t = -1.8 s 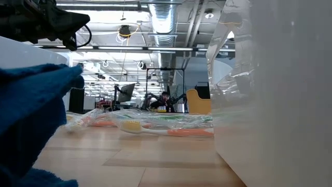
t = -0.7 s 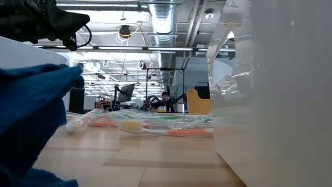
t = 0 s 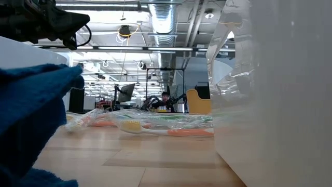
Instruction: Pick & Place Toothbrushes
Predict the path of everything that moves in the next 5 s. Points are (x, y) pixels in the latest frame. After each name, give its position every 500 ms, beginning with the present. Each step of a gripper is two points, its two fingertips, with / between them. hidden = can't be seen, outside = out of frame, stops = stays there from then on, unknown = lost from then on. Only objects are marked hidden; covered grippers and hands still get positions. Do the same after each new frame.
robot's left gripper: (90, 19)/(90, 18) outside outside outside outside outside outside (167, 22)/(167, 22) (166, 60)/(166, 60) (167, 57)/(167, 57) (166, 60)/(166, 60)
robot's right gripper: (276, 34)/(264, 43) (276, 34)/(264, 43) (276, 34)/(264, 43) (281, 33)/(267, 42) outside/(271, 4) outside (222, 14)/(226, 18) (226, 49)/(232, 51) (256, 80)/(264, 78) (259, 93)/(264, 91) (258, 95)/(259, 94)

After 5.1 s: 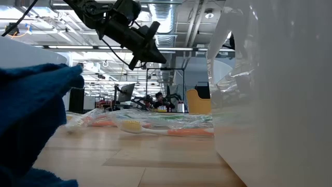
orange plastic bin: (209, 104) (209, 104) (209, 104) (209, 104) (209, 104) (209, 104) (208, 103) (207, 102) (203, 101) (201, 101) (197, 103)
robot's left gripper: (166, 61)/(166, 61) (172, 78)/(172, 78) (175, 89)/(176, 89) (175, 90)/(175, 90) (177, 93)/(177, 93) (187, 103)/(187, 102) (189, 97)/(189, 97) (188, 98)/(188, 97) (182, 91)/(182, 91) (178, 92)/(178, 92) (177, 92)/(177, 92)
robot's right gripper: (258, 94)/(258, 94) (259, 96)/(259, 95) (261, 103)/(262, 103) (258, 102)/(258, 102) (258, 103)/(258, 103) (256, 102)/(256, 102) (249, 101)/(249, 101) (243, 98)/(243, 98) (237, 96)/(237, 96) (230, 93)/(230, 93) (228, 109)/(228, 109)

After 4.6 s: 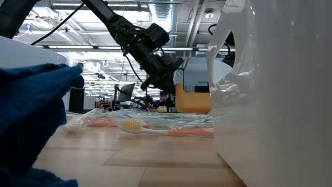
orange plastic bin: (200, 101) (197, 104) (194, 105) (191, 106) stops
robot's left gripper: (177, 92)/(177, 92) (177, 92)/(177, 92) (172, 96)/(172, 96) (162, 102)/(163, 102) (154, 102)/(154, 102) (155, 73)/(156, 73) (169, 37)/(170, 37) outside (183, 6)/(183, 6) (172, 37)/(172, 37) (171, 47)/(171, 47)
robot's right gripper: (230, 95)/(230, 95) (229, 111)/(229, 111) (228, 110)/(228, 110) (227, 109)/(227, 109) (229, 104)/(229, 104) (222, 67)/(222, 67) (216, 43)/(216, 43) (210, 31)/(210, 32) (205, 60)/(205, 60) (208, 84)/(208, 84) (208, 82)/(208, 82)

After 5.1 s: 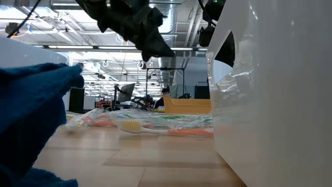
robot's left gripper: (173, 55)/(173, 55) (190, 69)/(190, 69) (184, 77)/(184, 77) (179, 90)/(179, 89) (174, 98)/(174, 98) (170, 100)/(170, 100) (169, 100)/(169, 100) (174, 93)/(174, 93) (181, 87)/(181, 87) (182, 86)/(182, 86) (183, 85)/(183, 85)
robot's right gripper: (208, 82)/(208, 82) (212, 85)/(212, 85) (215, 89)/(215, 89) (223, 94)/(223, 94) (230, 102)/(230, 102) (224, 100)/(224, 100) (219, 98)/(219, 98) (220, 98)/(220, 98) (215, 96)/(215, 96) (212, 94)/(212, 94) (212, 94)/(212, 94)

